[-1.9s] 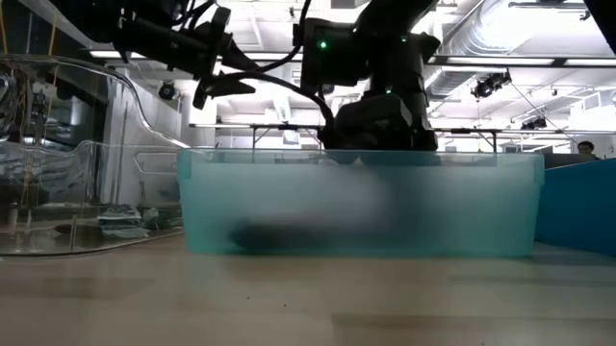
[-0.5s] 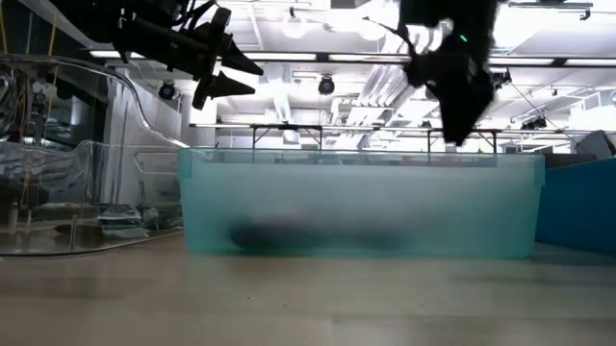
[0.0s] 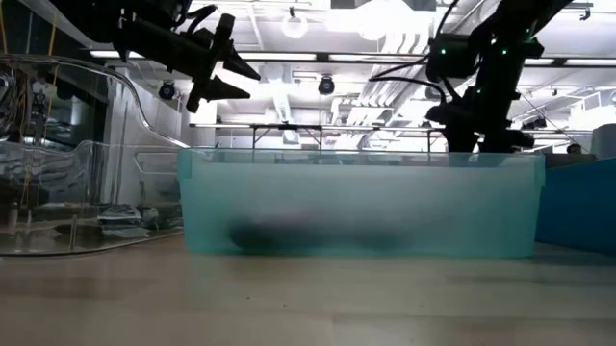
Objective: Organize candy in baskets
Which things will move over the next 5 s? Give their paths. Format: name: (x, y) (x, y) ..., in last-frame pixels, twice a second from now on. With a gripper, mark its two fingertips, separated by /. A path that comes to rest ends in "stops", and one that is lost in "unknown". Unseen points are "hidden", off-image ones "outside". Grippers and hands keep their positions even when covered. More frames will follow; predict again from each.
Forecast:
small wrapped candy bar: hidden hidden hidden hidden hidden (319, 21) (299, 16) (257, 36) (215, 56) (164, 106) (127, 175)
robot's left gripper: (251, 96)/(260, 80) (251, 96)/(260, 80) (251, 96)/(260, 80) (252, 95)/(261, 78) (259, 84)/(266, 64) (293, 34)/(292, 11) (313, 25)/(313, 3) (311, 25)/(311, 24) (261, 52)/(261, 52) (146, 91)/(146, 90) (98, 181)/(102, 177)
robot's right gripper: (455, 178)/(476, 183) (464, 203)/(484, 204) (462, 230)/(477, 227) (451, 201)/(452, 201) (365, 92)/(365, 92) (317, 14)/(317, 14) (294, 6)/(294, 6) (294, 6)/(294, 18) (327, 7)/(329, 30) (344, 45)/(348, 64) (345, 55)/(351, 72)

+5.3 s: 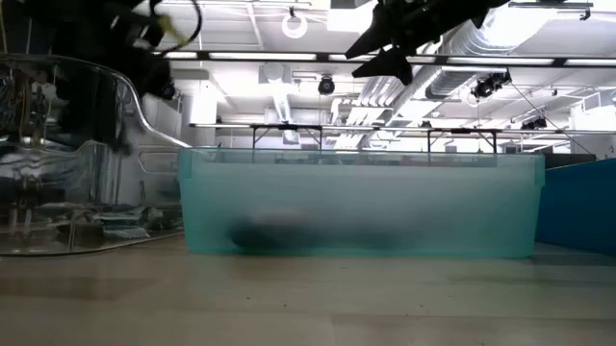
small wrapped candy bar: hidden hidden hidden hidden hidden (225, 93) (232, 20) (174, 74) (139, 154) (112, 217) (112, 217)
robot's left gripper: (124, 156)/(137, 139) (176, 142)/(188, 137) (174, 205)/(184, 205) (163, 219)/(172, 221) (186, 197)/(186, 197) (217, 135)/(217, 135) (250, 5)/(250, 5) (152, 80)/(152, 80) (136, 145)/(139, 137) (203, 50)/(206, 22) (195, 116)/(210, 112)
robot's right gripper: (347, 58)/(353, 75) (347, 59)/(354, 77) (347, 59)/(354, 77) (350, 64)/(357, 82) outside outside outside/(318, 18) (319, 5)/(319, 35) outside/(318, 30) outside outside

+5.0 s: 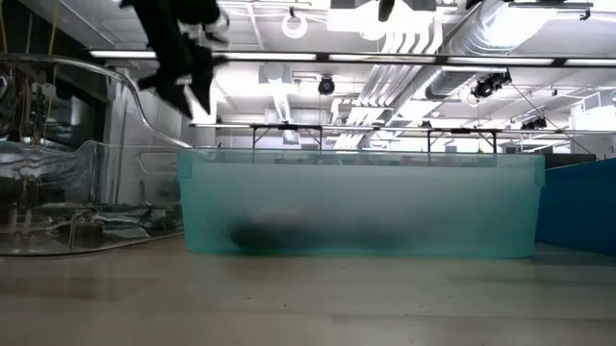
small wrapped candy bar: hidden hidden hidden hidden hidden hidden hidden (252, 35) (220, 63) (144, 128) (103, 188)
robot's left gripper: (195, 116)/(210, 112) (166, 192)/(183, 193) (172, 217)/(189, 218) (187, 212)/(202, 211) (192, 212)/(209, 211) (199, 213)/(201, 213) (236, 102)/(236, 102) (260, 30)/(260, 30) (217, 44)/(217, 44) (106, 115)/(106, 115) (106, 162)/(110, 158)
robot's right gripper: outside outside/(348, 5) outside/(349, 10) outside/(349, 12) outside/(349, 12) outside/(349, 13) outside/(349, 15) outside/(349, 14) outside/(350, 17) (349, 15)/(353, 34) (350, 17)/(353, 37)

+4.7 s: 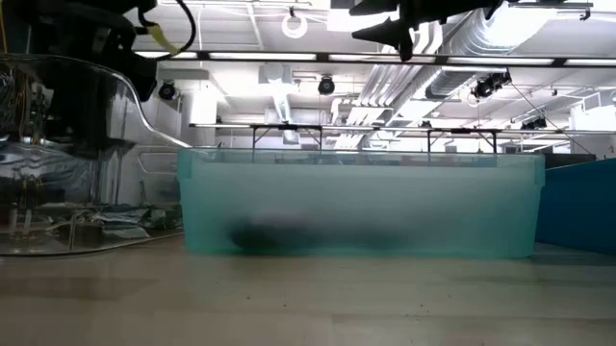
small wrapped candy bar: (114, 154) (96, 211) stops
silver wrapped candy: hidden hidden hidden hidden hidden hidden hidden (385, 45) (351, 21) (317, 15) (318, 22)
robot's left gripper: (99, 148)/(99, 148) (100, 160)/(110, 148) (219, 59)/(225, 36) (221, 60)/(230, 46) (223, 73)/(232, 61) (224, 77)/(233, 65) (230, 67)/(240, 54) (238, 60)/(247, 48) (300, 39)/(303, 19) (313, 27)/(316, 6) (314, 15)/(314, 13)
robot's right gripper: (350, 16)/(353, 36) (350, 17)/(353, 36) (355, 3)/(360, 24) (444, 148)/(464, 152) (486, 201)/(510, 204) (486, 227)/(509, 227) (466, 199)/(467, 199) (382, 41)/(382, 42) (338, 16)/(338, 17) (310, 13)/(310, 14) (309, 20)/(310, 21)

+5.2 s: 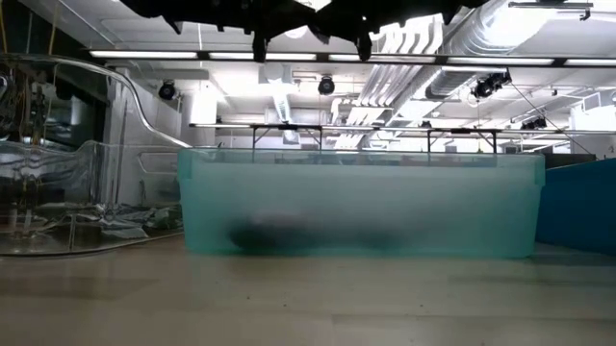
silver wrapped candy: (319, 25) (228, 55) (108, 127) (120, 180) (131, 203) (141, 206) (146, 209) stops
robot's left gripper: (313, 18)/(313, 17) (261, 48)/(261, 48) (142, 90)/(142, 90) (114, 151)/(116, 146) (138, 122)/(141, 93) (212, 79)/(221, 61) (221, 94)/(232, 80) (229, 96)/(240, 82) (227, 98)/(239, 85) (235, 87)/(247, 73) (289, 23)/outside
robot's right gripper: (310, 22)/(310, 27) (338, 33)/(345, 47) (349, 64)/(358, 75) (353, 69)/(361, 80) (355, 64)/(364, 77) (447, 131)/(466, 133) (514, 209)/(545, 209) (521, 215)/(546, 216) (527, 224)/(531, 224) (391, 122)/(392, 123) (354, 16)/(354, 17)

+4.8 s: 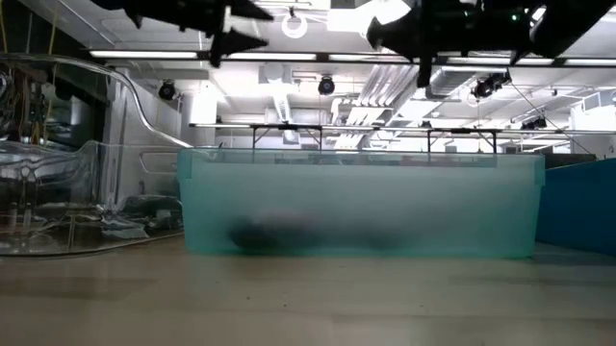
silver wrapped candy: (375, 34) (331, 13) (310, 22) (299, 31) (242, 60) (77, 108) (35, 168) (39, 213) (46, 232) stops
robot's left gripper: (266, 47)/(272, 25) (309, 24)/(310, 1) (311, 23)/(312, 0) (311, 18)/(311, 17) (264, 55)/(264, 55) (123, 61)/(123, 60) (66, 121)/(61, 115) (46, 135)/(32, 107) (191, 111)/(203, 107) (160, 186)/(178, 186) (152, 201)/(168, 202)
robot's right gripper: (369, 37)/(369, 39) (323, 11)/(323, 12) (303, 27)/(303, 28) (305, 26)/(305, 29) (335, 34)/(340, 52) (350, 71)/(358, 88) (353, 75)/(361, 93) stops

